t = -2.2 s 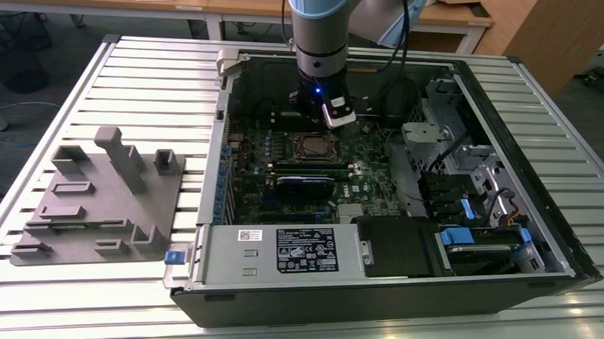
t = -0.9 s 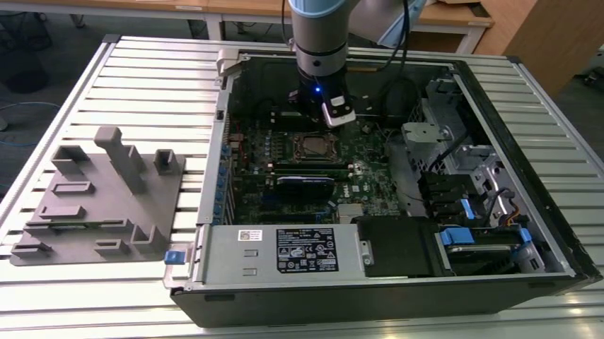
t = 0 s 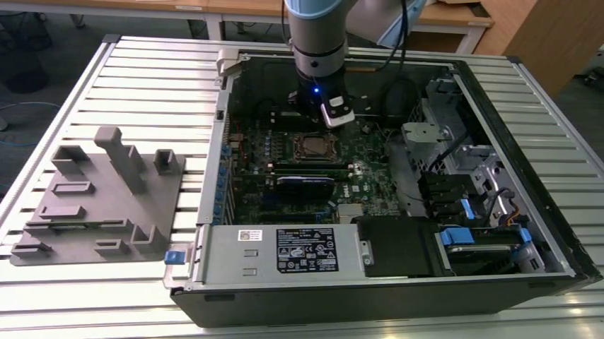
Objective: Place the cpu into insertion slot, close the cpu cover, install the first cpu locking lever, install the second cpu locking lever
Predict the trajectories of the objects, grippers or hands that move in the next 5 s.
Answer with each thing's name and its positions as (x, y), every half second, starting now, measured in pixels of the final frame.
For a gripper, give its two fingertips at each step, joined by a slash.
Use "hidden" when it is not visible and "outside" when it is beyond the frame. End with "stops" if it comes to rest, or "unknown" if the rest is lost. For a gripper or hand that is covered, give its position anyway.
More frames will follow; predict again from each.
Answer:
dark cpu locking lever: (331, 148) (331, 148) (331, 148) (331, 148) (331, 148) (327, 149) (315, 151) stops

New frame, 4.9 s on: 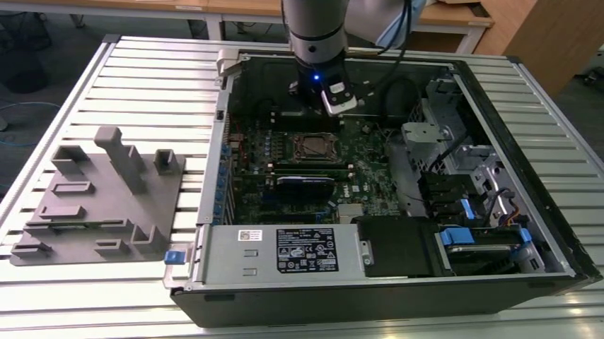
gripper: (326, 125)/(326, 125) (327, 123)/(326, 123) (326, 124)/(326, 124) (322, 128)/(321, 128) (316, 134)/(316, 134) stops

